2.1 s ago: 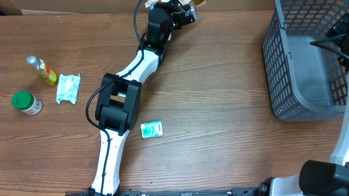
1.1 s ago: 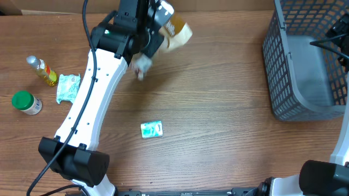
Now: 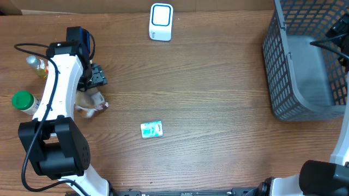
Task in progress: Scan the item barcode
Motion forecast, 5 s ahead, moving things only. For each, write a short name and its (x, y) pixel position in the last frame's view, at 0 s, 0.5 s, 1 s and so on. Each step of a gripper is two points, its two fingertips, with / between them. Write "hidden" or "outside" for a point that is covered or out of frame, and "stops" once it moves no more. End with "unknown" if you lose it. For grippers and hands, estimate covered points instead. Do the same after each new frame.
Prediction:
small teal tissue pack: (152, 130) (152, 130) (152, 130) (152, 130) (152, 130) hidden hidden (142, 106) (142, 106) (142, 106) hidden
robot's left gripper: (76, 92)/(98, 84) (87, 92)/(106, 85) (132, 112)/(149, 113) (145, 123)/(160, 130) (149, 131)/(157, 137) (147, 129)/(154, 133) (141, 116)/(147, 118) (136, 97)/(148, 101) (142, 102)/(149, 104) (139, 102)/(146, 102) (141, 103)/(142, 103)

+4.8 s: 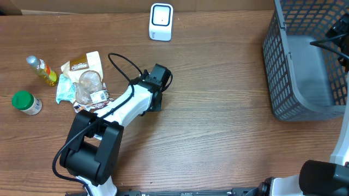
small teal tissue pack: hidden (142, 107) (158, 73) (159, 76) (153, 91) (155, 97) (156, 101) (156, 101) (156, 100) (154, 98) (152, 96)
robot's left gripper: (140, 102)/(146, 103) (141, 105)/(141, 105) (157, 71)/(157, 71) (156, 73)/(156, 73) (152, 88)/(152, 88) (149, 91)/(151, 91) (146, 93)/(153, 92) (159, 108)/(159, 108) (166, 110)/(167, 110) (142, 106)/(142, 106) (133, 101)/(133, 101)

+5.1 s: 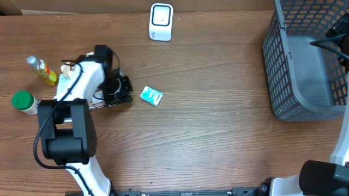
small teal tissue pack: (152, 96) (153, 94) (154, 93) (154, 93) (154, 93) (154, 93) (155, 93) (156, 93) (159, 92) (162, 82) (161, 76)
robot's left gripper: (132, 100)/(132, 100) (143, 106)/(143, 106) (143, 84)/(143, 84) (136, 90)/(138, 88) (137, 90)/(149, 85) (139, 94)/(150, 90) (142, 94)/(152, 90) (145, 96)/(155, 92) (152, 93)/(153, 93) (159, 79)/(159, 79) (157, 76)/(157, 76)

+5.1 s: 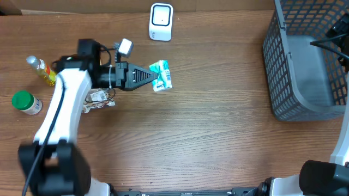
small teal tissue pack: (161, 76) (160, 82) (153, 69) hidden hidden hidden hidden hidden hidden hidden hidden
robot's left gripper: (156, 75)/(156, 75) (154, 80)/(154, 80) (146, 67)/(147, 67) (138, 15)/(138, 15) (149, 6)/(149, 6) (153, 8)/(153, 8) (153, 9)/(153, 9) (157, 11)/(157, 11) (151, 9)/(151, 9) (123, 38)/(123, 38) (107, 75)/(108, 75)

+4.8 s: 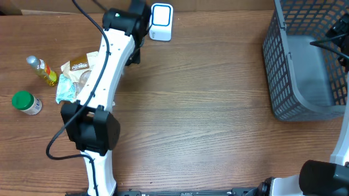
robot's left gripper: (114, 63)/(115, 63) (92, 86)/(118, 82) stops
robot's right gripper: (345, 30)/outside (345, 30)/outside (345, 30)/outside (345, 30)/outside (338, 22)/outside (339, 35)/outside (322, 91)/outside (296, 106)/(322, 109) (265, 105)/(291, 101) (246, 109)/(269, 109) (245, 111)/(268, 111)

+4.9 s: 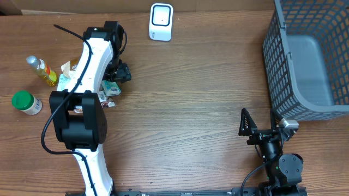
robot's left gripper: (95, 87)/(120, 82) (95, 87)/(120, 82) (105, 80)/(132, 76) (112, 72)/(147, 70) (95, 88)/(126, 80) (101, 108)/(126, 99) (106, 126)/(129, 119) (100, 125)/(124, 118) (87, 118)/(116, 113) stops

